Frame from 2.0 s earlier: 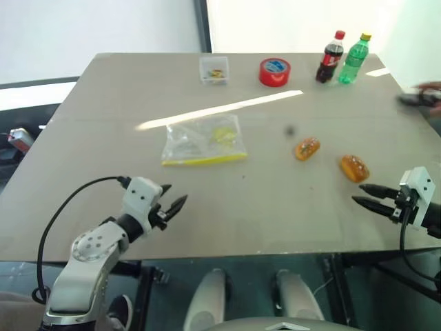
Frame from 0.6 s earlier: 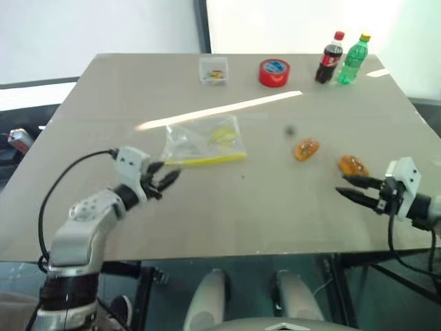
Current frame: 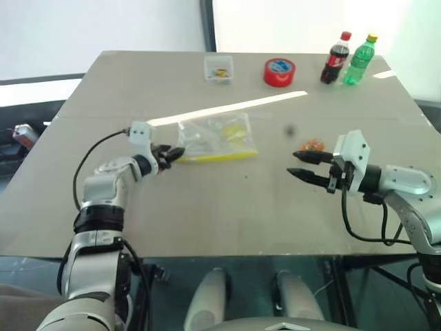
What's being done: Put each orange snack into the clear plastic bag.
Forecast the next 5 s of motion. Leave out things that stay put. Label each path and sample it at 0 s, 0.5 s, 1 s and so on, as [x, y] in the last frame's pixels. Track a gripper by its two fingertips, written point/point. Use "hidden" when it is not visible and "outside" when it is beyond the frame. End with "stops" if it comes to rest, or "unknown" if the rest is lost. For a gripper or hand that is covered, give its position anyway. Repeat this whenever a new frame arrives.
clear plastic bag with yellow zipper: [216, 139] [225, 137] [240, 163] [239, 162] [238, 157] [240, 146] [237, 143] [236, 140] [236, 142] [235, 143] [236, 139]
left gripper: [172, 147]/[185, 150] [187, 166]/[192, 152] [196, 186]/[206, 172] [197, 187]/[205, 174] [199, 189]/[207, 175] [193, 150]/[205, 157] [204, 162]/[212, 176] [205, 150]/[213, 163] [206, 151]/[213, 163] [209, 156]/[210, 159] [209, 154]/[211, 157]
right gripper: [293, 154]/[287, 170] [279, 152]/[273, 168] [265, 160]/[262, 176] [261, 176]/[260, 192] [261, 167]/[261, 170] [261, 159]/[261, 162] [257, 156]/[257, 160] [254, 154]/[254, 159] [254, 154]/[254, 159] [254, 154]/[254, 159] [257, 149]/[252, 167]

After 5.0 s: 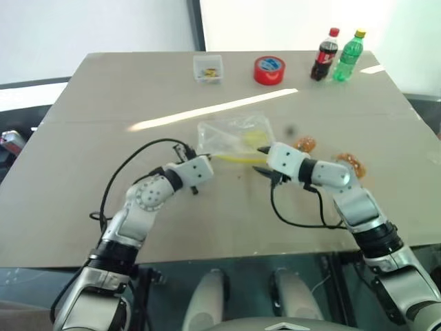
clear plastic bag with yellow zipper: [236, 139] [241, 137] [231, 137] [226, 133] [225, 130] [225, 130] [226, 130] [226, 130] [227, 130] [234, 131] [240, 135]
orange bread snack with sprinkles: [304, 147] [304, 147] [304, 147] [304, 147] [304, 147] [304, 147] [306, 144] [303, 141] [256, 141] [256, 146] [256, 145]
left gripper: [209, 154]/[211, 157] [214, 152]/[215, 155] [219, 156]/[220, 159] [212, 154]/[214, 157] [209, 150]/[212, 152] [209, 150]/[212, 152] [210, 150]/[212, 152] [210, 150]/[212, 152] [211, 150]/[213, 152] [219, 148]/[221, 150] [224, 150]/[226, 153]
right gripper: [257, 149]/[252, 167] [255, 150]/[254, 153] [247, 152]/[247, 156] [258, 137]/[246, 166] [310, 143]/[287, 159] [315, 145]/[291, 143] [313, 144]/[298, 142] [310, 141]/[296, 142] [263, 138]/[252, 143] [262, 140]/[250, 146] [266, 143]/[249, 154]

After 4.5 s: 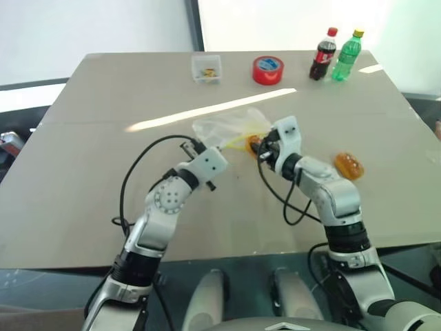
clear plastic bag with yellow zipper: [234, 131] [240, 135] [247, 139] [248, 139] [249, 139] [249, 139] [249, 139] [248, 139] stops
orange bread snack with sprinkles: [256, 146] [256, 145] [256, 145] [256, 145] [256, 145] [256, 145] [258, 144] [256, 142] [255, 138] [253, 134] [252, 134]
orange bread snack: [349, 166] [349, 166] [349, 166] [351, 166] [352, 166] [301, 154] [270, 150] [263, 153] [262, 149] [261, 145] [258, 146]
left gripper: [219, 148]/[221, 150] [224, 150]/[226, 153] [229, 153]/[231, 156] [230, 151]/[231, 154] [230, 150]/[232, 153] [231, 150]/[233, 153] [233, 150]/[234, 152] [235, 150]/[236, 152] [238, 151]/[239, 154] [241, 154]/[242, 157] [241, 154]/[243, 158]
right gripper: [262, 140]/[250, 146] [266, 143]/[249, 154] [269, 146]/[248, 162] [343, 150]/[317, 163] [360, 159]/[346, 170] [310, 151]/[301, 160] [282, 150]/[273, 157] [277, 152]/[268, 160] [275, 148]/[266, 156] [271, 143]/[259, 152] [289, 142]/[267, 155]

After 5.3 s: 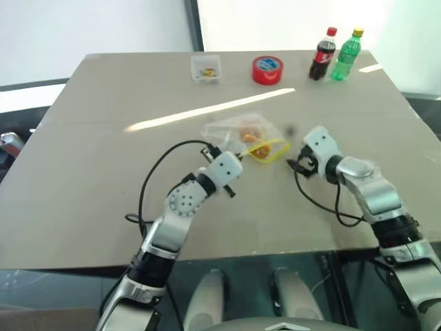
clear plastic bag with yellow zipper: [245, 137] [245, 138] [244, 137] [244, 137] [271, 123] [277, 136] [276, 153] [276, 156] [276, 158] stops
orange bread snack with sprinkles: [252, 134] [252, 136] [252, 135] [253, 135] [275, 127] [281, 141] [278, 159] [281, 160] stops
orange bread snack: [257, 146] [257, 148] [256, 147] [257, 146] [271, 132] [275, 145] [274, 167] stops
left gripper: [240, 154]/[242, 158] [237, 155]/[238, 159] [236, 155]/[238, 158] [236, 154]/[238, 158] [241, 130]/[243, 134] [237, 132]/[247, 142] [233, 140]/[249, 156] [234, 144]/[247, 164] [236, 148]/[245, 172] [238, 157]/[242, 173] [243, 167]/[245, 170]
right gripper: [305, 147]/[287, 161] [285, 140]/[282, 144] [286, 134]/[284, 137] [288, 131]/[286, 135] [306, 101]/[303, 107] [297, 107]/[290, 122] [279, 121]/[269, 145] [283, 120]/[273, 143] [288, 119]/[276, 141] [289, 124]/[278, 145] [281, 142]/[272, 164]

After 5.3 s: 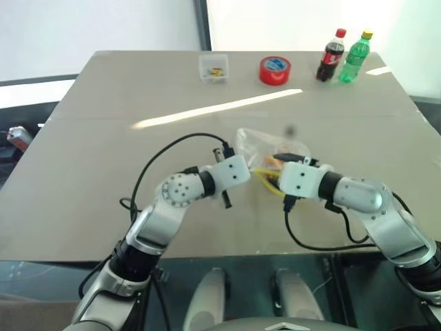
clear plastic bag with yellow zipper: [274, 161] [274, 162] [274, 161] [274, 160] [275, 160] [274, 159] [270, 158] [267, 157] [267, 156] [265, 155] [263, 148]
orange bread snack with sprinkles: [283, 161] [283, 160] [284, 160] [284, 159] [284, 159] [285, 157] [285, 156] [283, 156] [282, 155] [281, 152] [277, 144]
orange bread snack: [276, 165] [275, 165] [275, 165] [275, 164] [275, 164] [276, 165] [274, 165] [268, 165] [267, 165] [265, 161] [262, 149]
left gripper: [248, 169]/[249, 172] [250, 170]/[251, 173] [253, 171]/[253, 175] [254, 171]/[254, 174] [254, 171]/[255, 174] [252, 171]/[253, 174] [246, 171]/[247, 174] [240, 170]/[241, 173] [240, 170]/[241, 173] [239, 170]/[240, 172] [235, 166]/[237, 169]
right gripper: [273, 156]/[267, 179] [265, 154]/[263, 178] [254, 156]/[254, 180] [249, 167]/[250, 172] [251, 169]/[251, 173] [255, 171]/[255, 175] [262, 174]/[262, 178] [272, 174]/[272, 179] [288, 177]/[288, 181] [295, 174]/[295, 178] [296, 168]/[295, 173]

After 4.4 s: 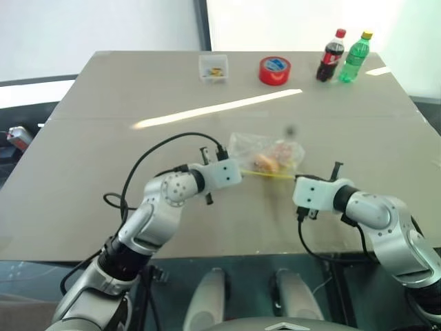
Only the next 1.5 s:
clear plastic bag with yellow zipper: [266, 156] [264, 150] [261, 144] [259, 139]
orange bread snack with sprinkles: [282, 154] [278, 145] [274, 137] [271, 131]
orange bread snack: [266, 163] [263, 151] [259, 139] [256, 130]
left gripper: [240, 170]/[240, 173] [236, 167]/[237, 170] [232, 163]/[234, 166] [224, 161]/[234, 183]
right gripper: [295, 176]/[295, 179] [296, 169]/[295, 174] [297, 162]/[294, 168] [302, 165]/[294, 180]

